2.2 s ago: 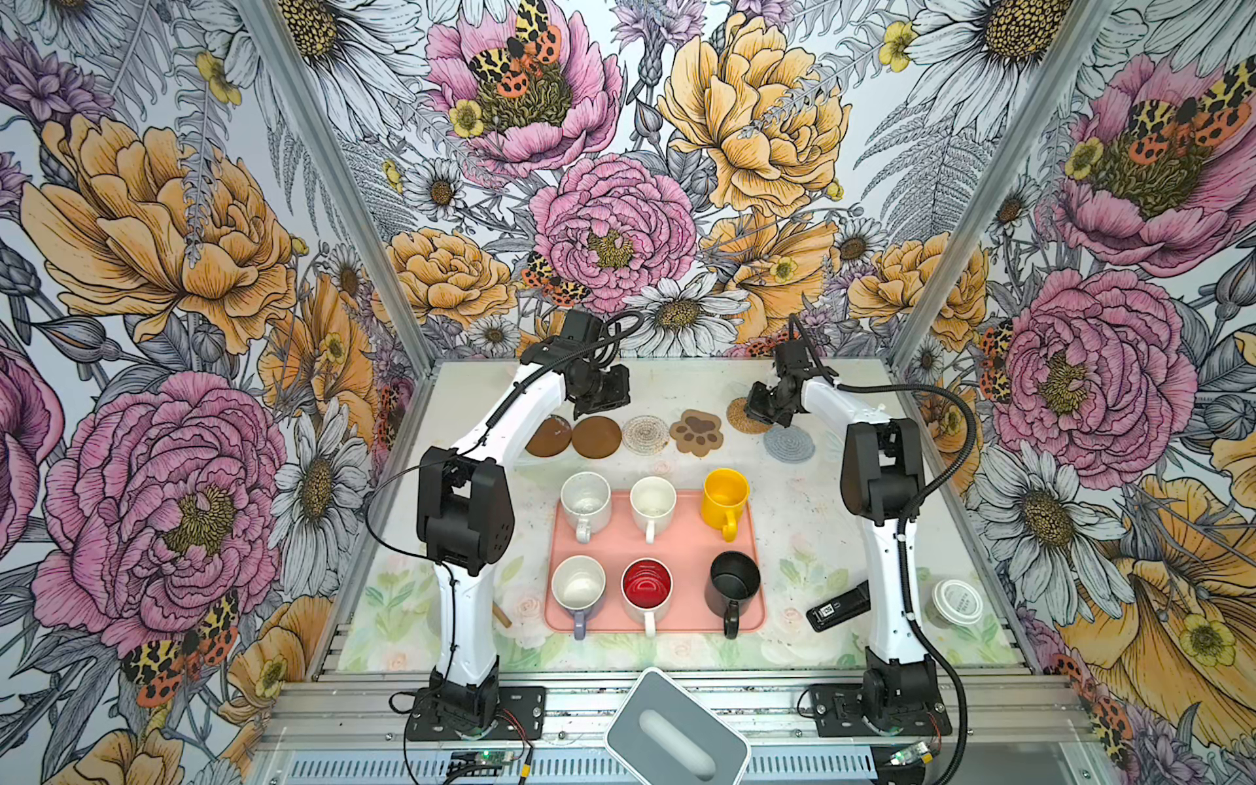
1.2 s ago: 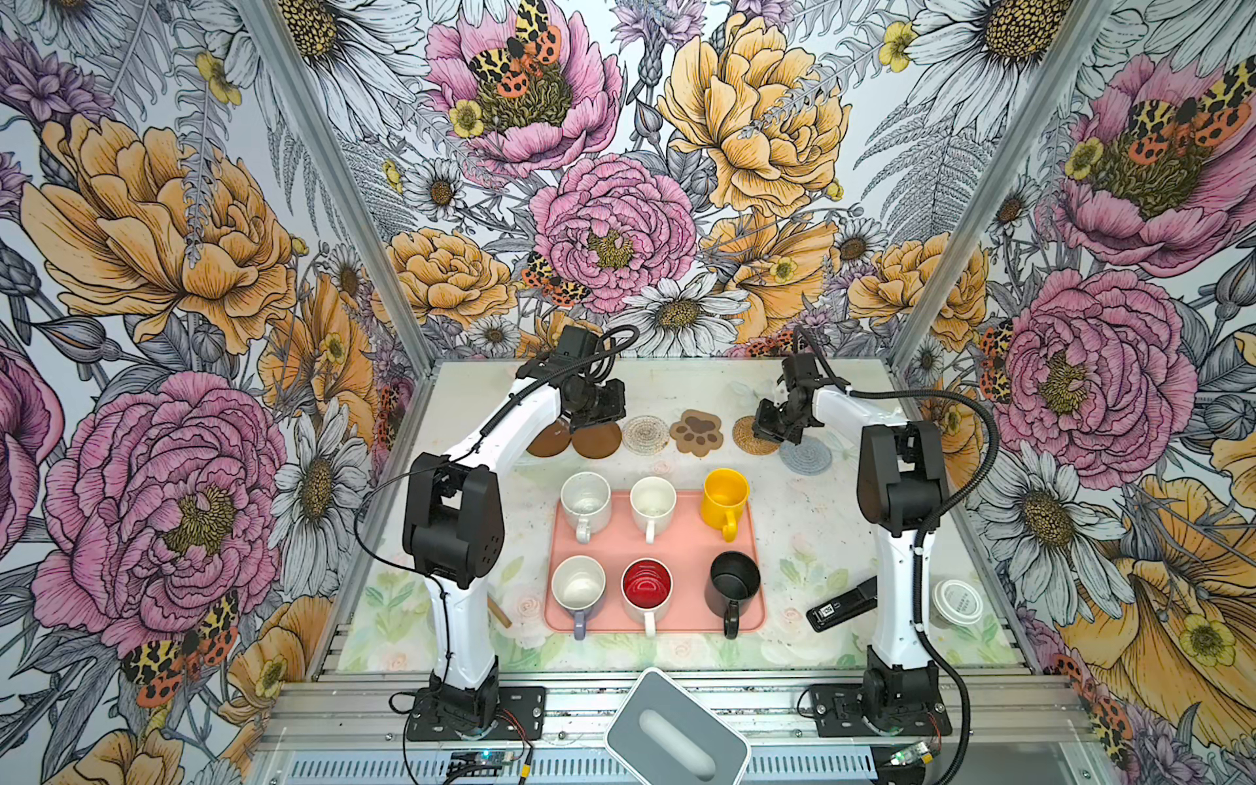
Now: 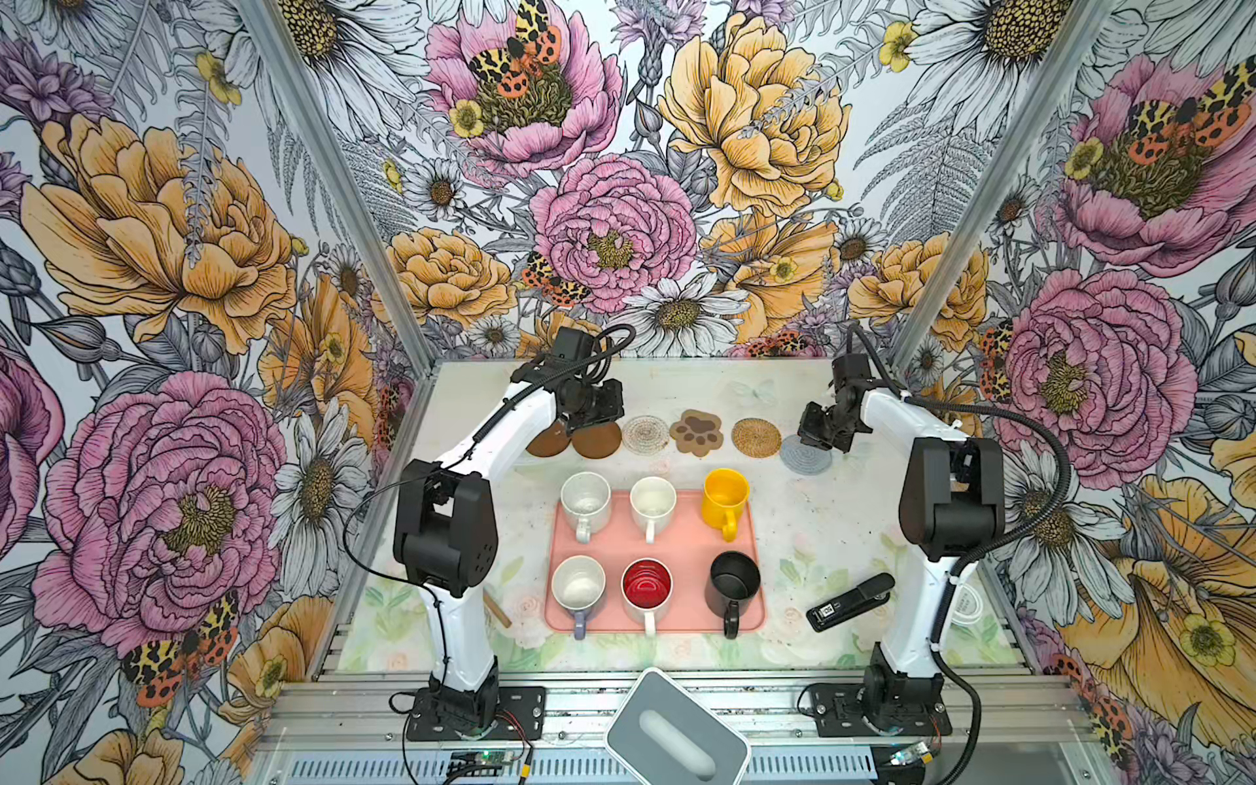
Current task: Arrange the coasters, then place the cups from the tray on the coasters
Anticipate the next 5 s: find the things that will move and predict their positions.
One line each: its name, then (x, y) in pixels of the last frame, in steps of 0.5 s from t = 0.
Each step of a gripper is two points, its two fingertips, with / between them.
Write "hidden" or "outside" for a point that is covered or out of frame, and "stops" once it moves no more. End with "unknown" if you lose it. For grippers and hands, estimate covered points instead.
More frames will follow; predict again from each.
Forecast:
robot's left gripper: (622, 413)/(623, 412) (616, 412)/(616, 412) (613, 415)/(613, 415) (612, 415)/(613, 415) (612, 417)/(613, 417) (612, 418)/(613, 417) (612, 420)/(612, 420) (610, 414)/(611, 414) (610, 414)/(610, 414) (605, 413)/(614, 410) (598, 400)/(621, 393)
robot's right gripper: (801, 440)/(804, 441) (802, 451)/(804, 452) (807, 445)/(808, 446) (807, 434)/(808, 435) (806, 434)/(806, 435) (805, 434)/(805, 435) (803, 434)/(804, 435) (800, 435)/(801, 436) (799, 436)/(800, 436) (800, 430)/(804, 432) (802, 389)/(817, 395)

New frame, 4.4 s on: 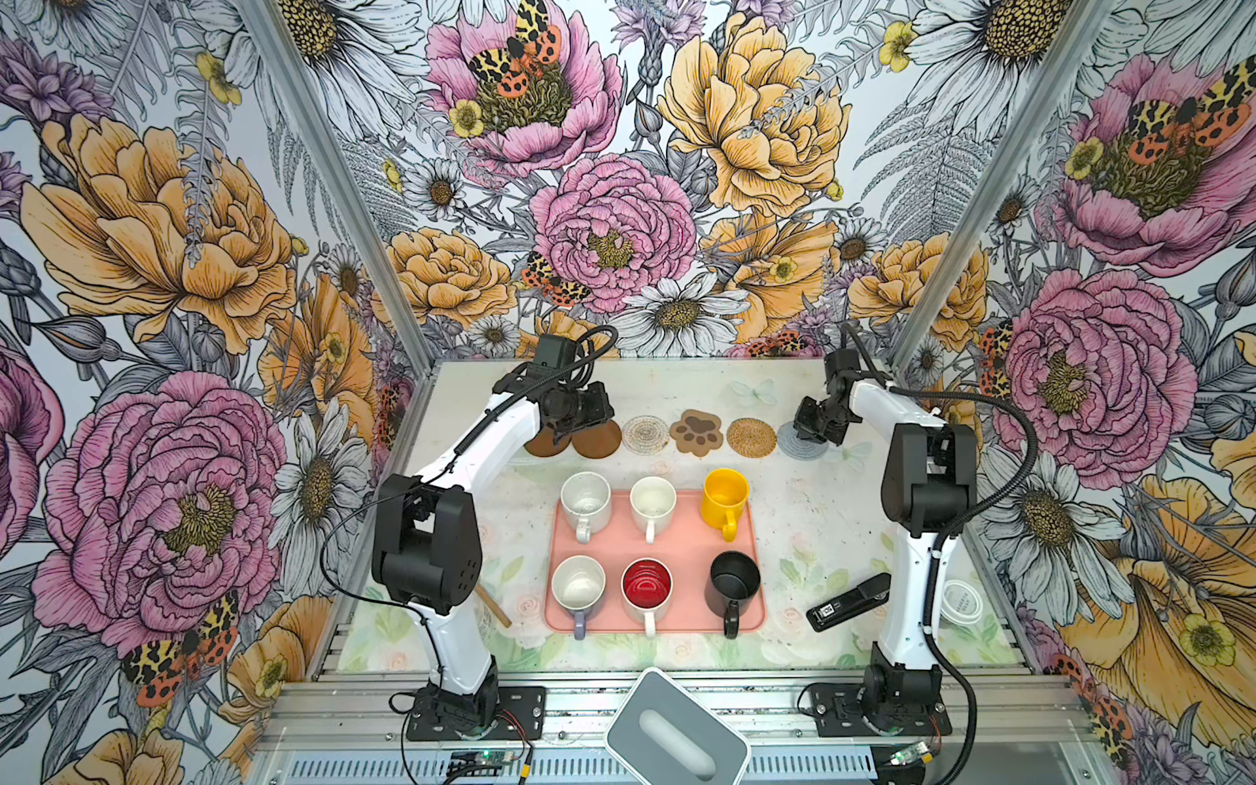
robot's left gripper: (607, 415)/(613, 412) (599, 404)/(620, 397) (590, 388)/(618, 384) (569, 390)/(603, 389) (560, 402)/(595, 402) stops
robot's right gripper: (798, 435)/(801, 437) (806, 388)/(819, 394) (778, 438)/(799, 442) (755, 494)/(782, 496) (728, 563)/(754, 562) (720, 593)/(745, 592) (722, 604)/(746, 603) (725, 614)/(751, 614) stops

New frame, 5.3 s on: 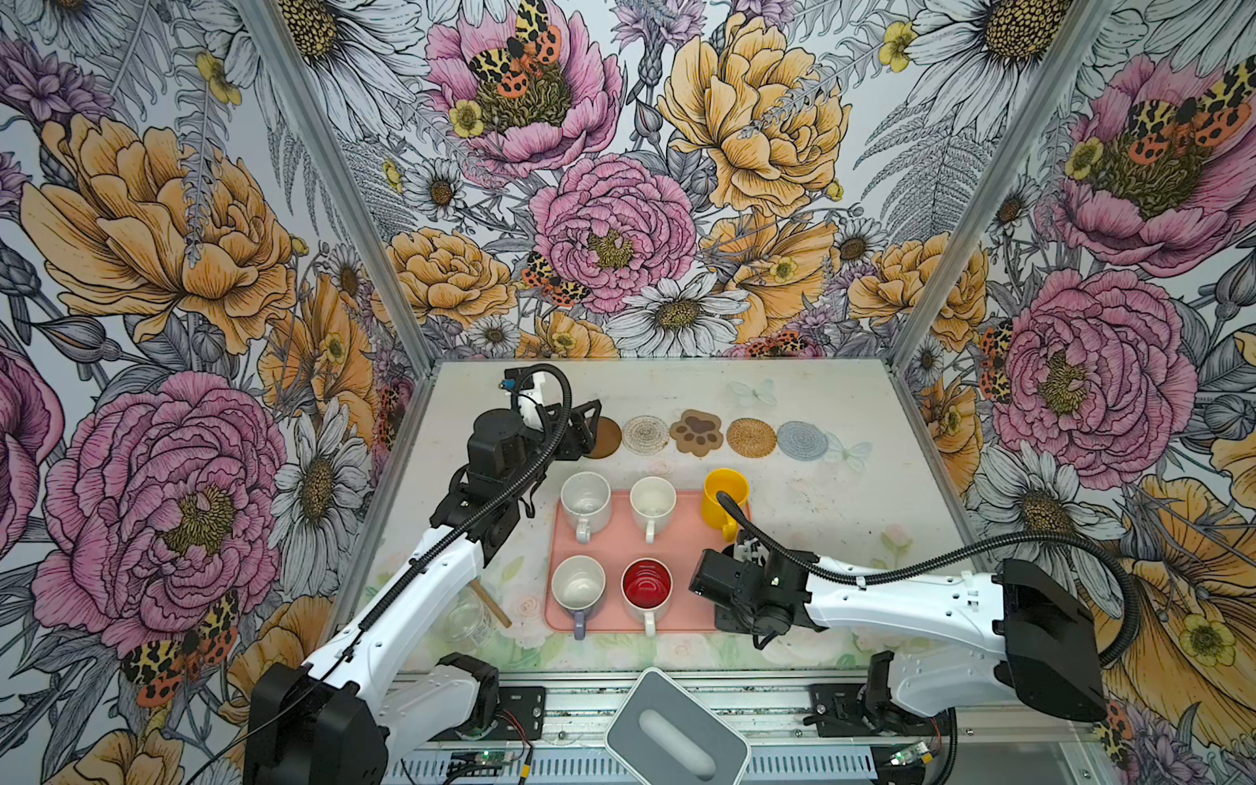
black mug: hidden hidden hidden hidden hidden (789, 542) (807, 500) (812, 457) (809, 432) stops
robot's right gripper: (732, 613)/(741, 614) (731, 612)/(740, 613) (732, 609)/(742, 609) (742, 608)/(751, 608) (762, 599)/(771, 600) (787, 577)/(796, 578) (807, 528)/(816, 529) (809, 477)/(817, 478) (803, 444)/(810, 444) stops

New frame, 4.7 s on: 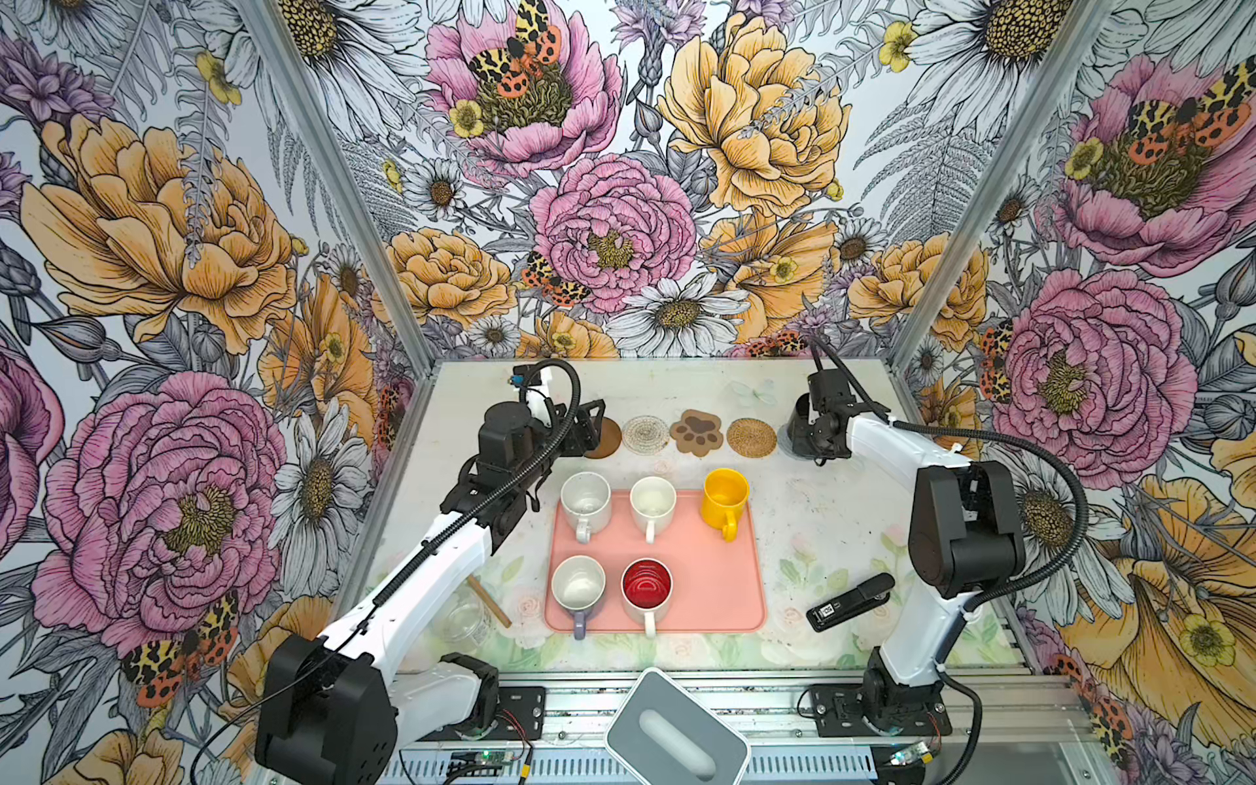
robot's left gripper: (567, 406)/(603, 404) (567, 404)/(604, 402) (567, 404)/(604, 402) (567, 404)/(604, 402) (567, 407)/(603, 404) (563, 404)/(600, 401) (561, 407)/(599, 403) (556, 430)/(596, 427) (565, 447)/(606, 447) (575, 478)/(615, 480) (565, 517)/(597, 516)
robot's right gripper: (806, 445)/(814, 446) (804, 449)/(811, 450) (804, 449)/(811, 450) (804, 449)/(811, 450) (797, 443)/(816, 445) (803, 405)/(825, 409) (762, 396)/(784, 404) (767, 414)/(791, 422) (763, 419)/(788, 427) (754, 415)/(778, 422) (749, 410)/(771, 418)

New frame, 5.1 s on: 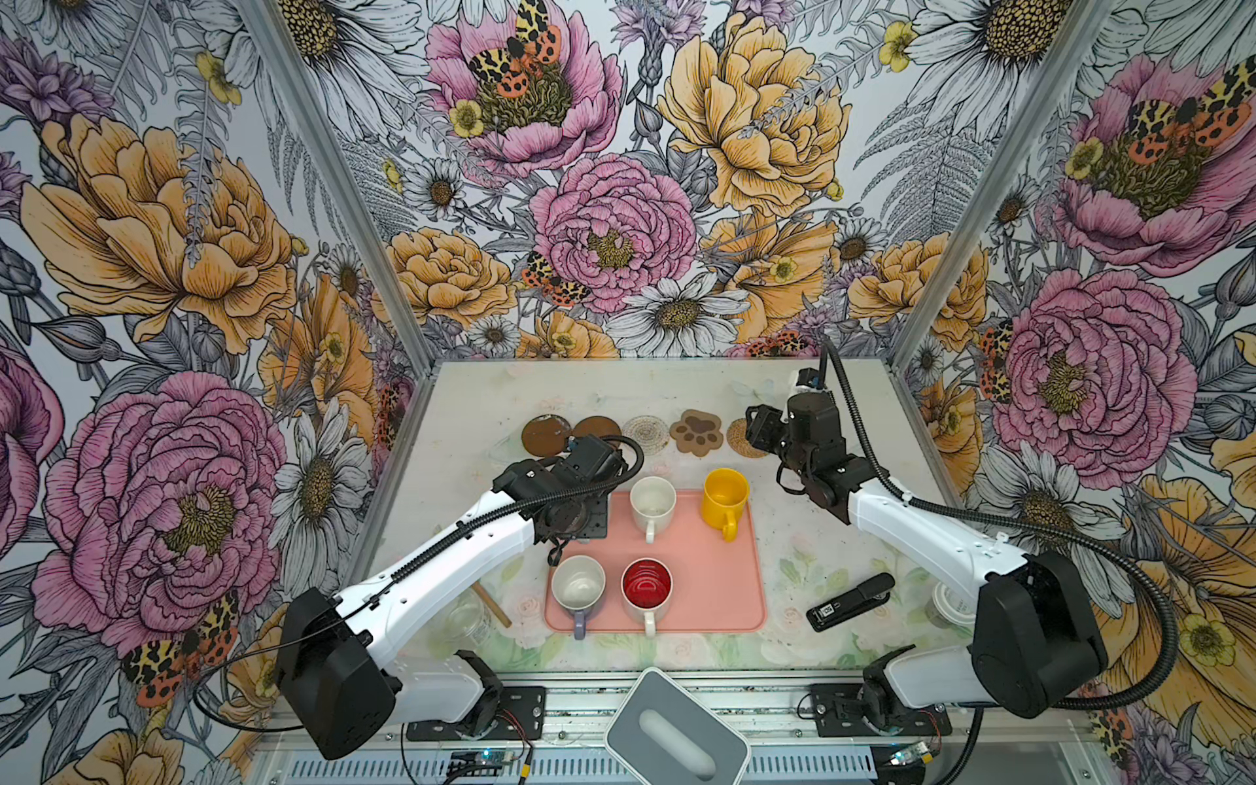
robot's left gripper: (565, 519)/(597, 519) (570, 528)/(601, 529) (572, 529)/(600, 528) (571, 530)/(598, 529) (576, 532)/(598, 530) (578, 533)/(599, 532) (585, 535)/(593, 534) (585, 534)/(594, 533) (583, 532)/(592, 531) (578, 523)/(587, 522) (572, 482)/(580, 481)

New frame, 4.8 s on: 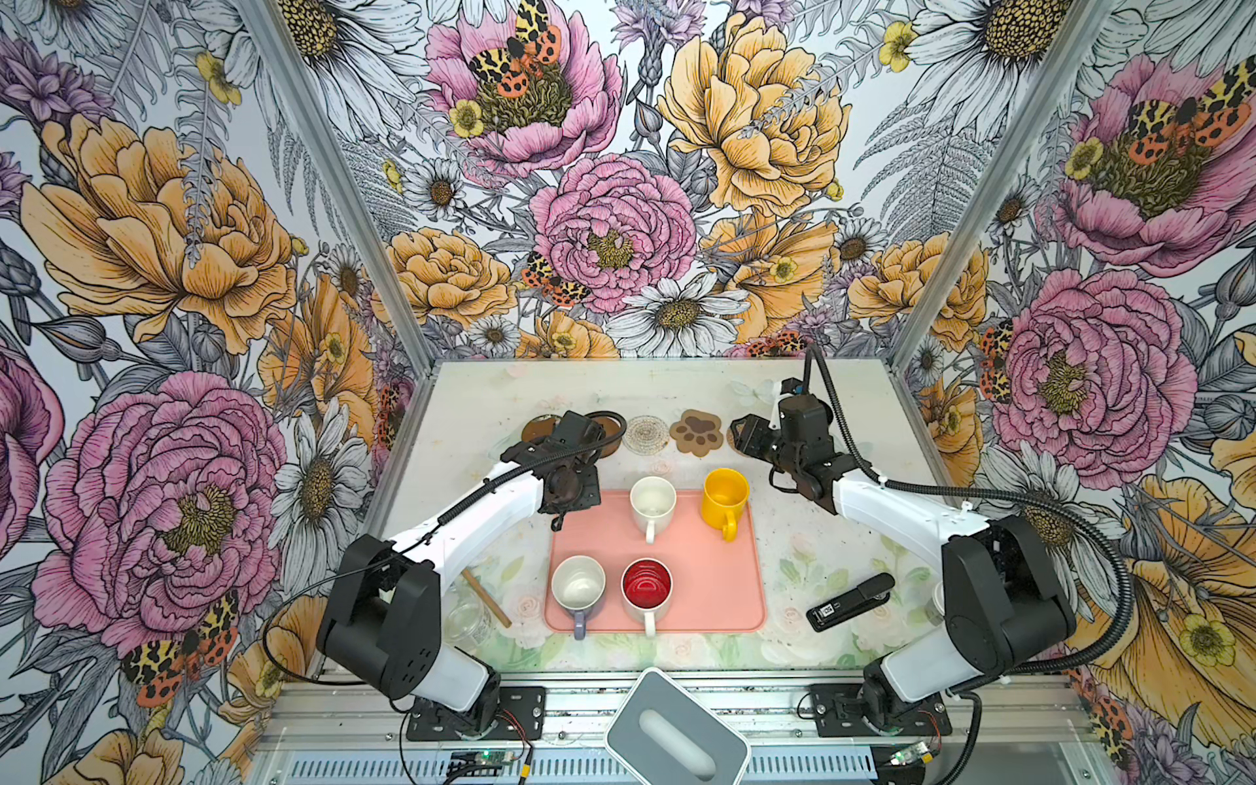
robot's left gripper: (574, 497)/(582, 496) (565, 462)/(573, 461) (550, 451)/(558, 449) (546, 444)/(554, 443) (543, 442)/(551, 441) (542, 440)/(550, 438) (544, 438)/(551, 436) (546, 439)/(553, 437) (545, 440)/(553, 439) (539, 445)/(557, 442) (533, 434)/(561, 430)

